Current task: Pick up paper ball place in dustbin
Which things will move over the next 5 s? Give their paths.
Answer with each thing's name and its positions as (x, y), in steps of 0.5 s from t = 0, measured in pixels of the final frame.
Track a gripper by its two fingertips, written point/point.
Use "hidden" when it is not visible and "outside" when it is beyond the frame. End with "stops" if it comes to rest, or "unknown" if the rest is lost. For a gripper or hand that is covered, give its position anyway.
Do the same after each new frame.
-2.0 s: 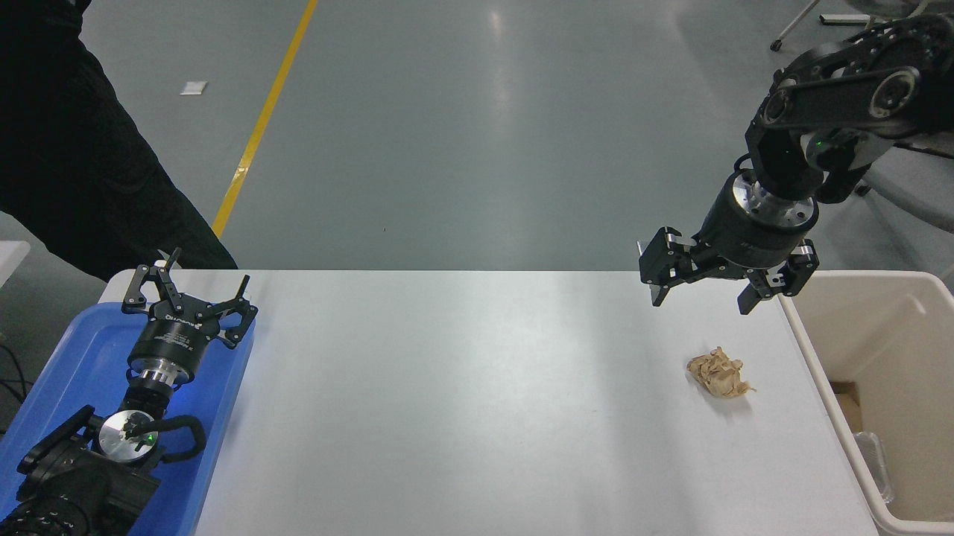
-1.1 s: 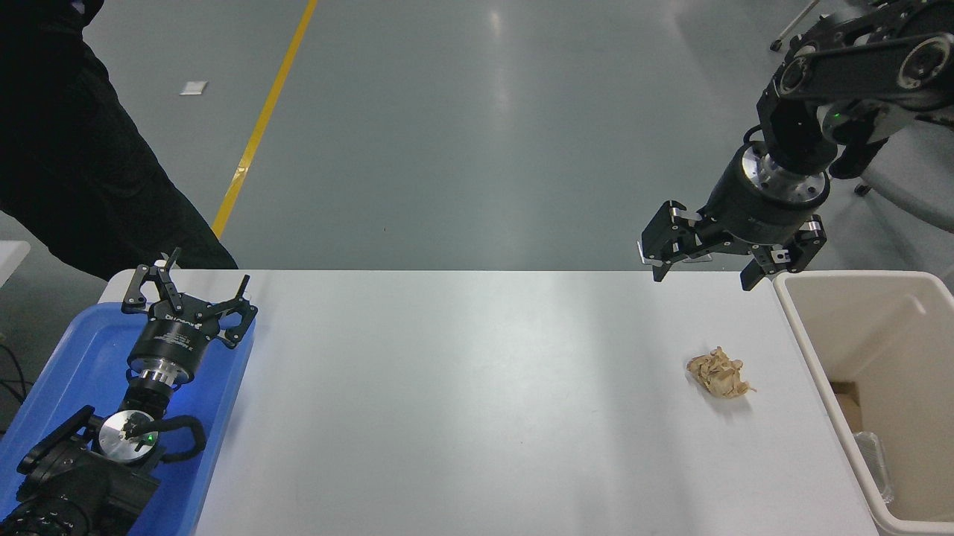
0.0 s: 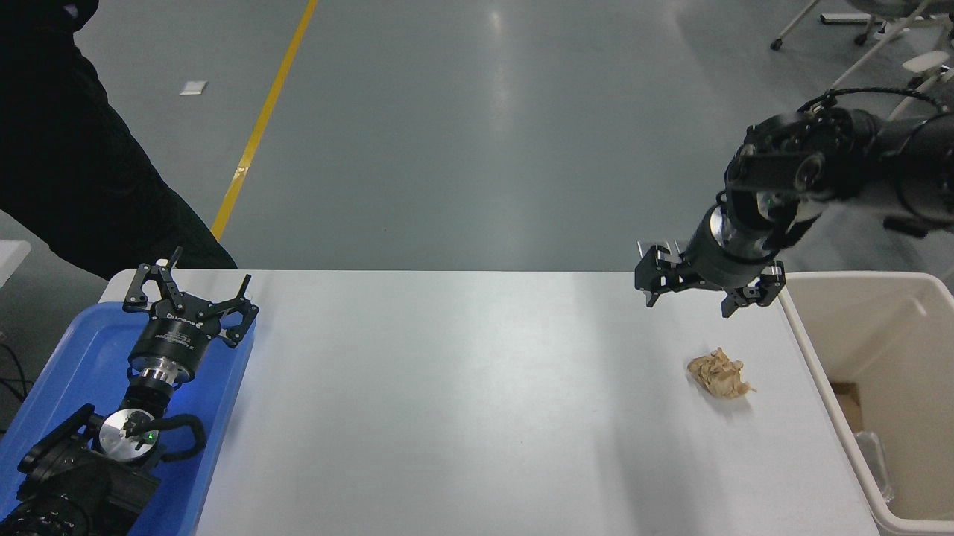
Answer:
robot's right gripper: (655, 302)/(724, 312) (635, 367)/(696, 374) (624, 393)/(682, 403) (618, 396)/(676, 408) (603, 373)/(661, 384) (645, 308)/(719, 313) (696, 244)/(779, 255) (720, 306)/(795, 320) (722, 343)/(786, 362) (701, 348)/(758, 370) (699, 353)/(755, 375)

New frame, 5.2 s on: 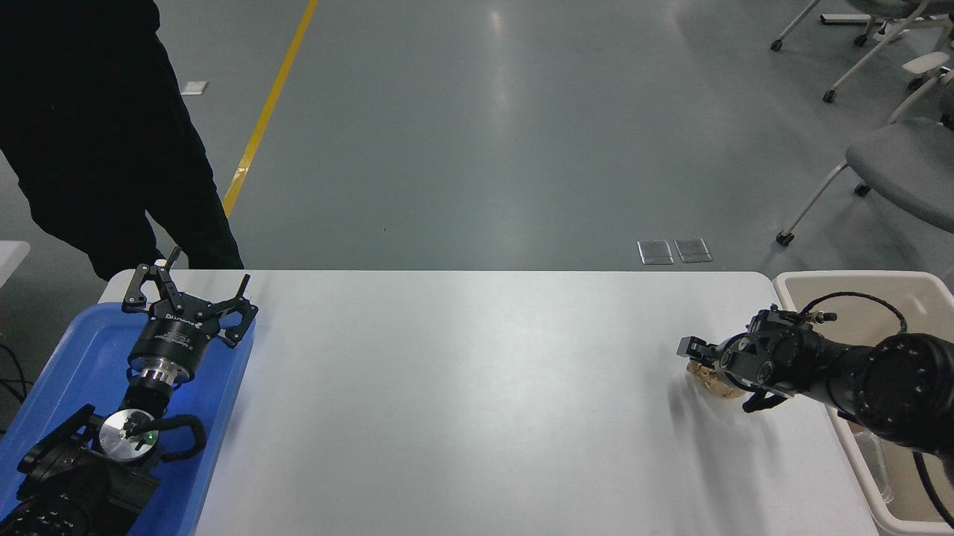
crumpled brown paper ball: (720, 374) (719, 390) (729, 394) (746, 374) (757, 337) (768, 295) (819, 273) (908, 290) (937, 335) (949, 381) (902, 415)
robot's right gripper: (702, 359)/(750, 378) (713, 381)/(713, 381) (719, 384)/(719, 384) (745, 356)/(745, 356) (732, 334)/(732, 334) (734, 288)/(734, 288) (781, 267)/(781, 267) (907, 279)/(907, 279) outside outside (940, 339)/outside

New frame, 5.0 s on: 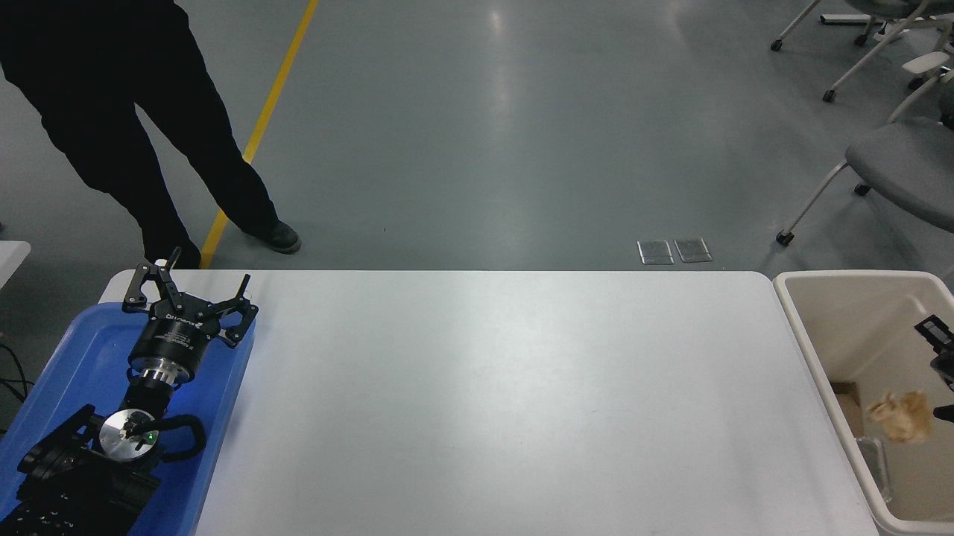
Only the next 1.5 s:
robot's right gripper: (940, 339)/outside (916, 304)/outside (847, 256)/(917, 294) (723, 259)/(801, 281)

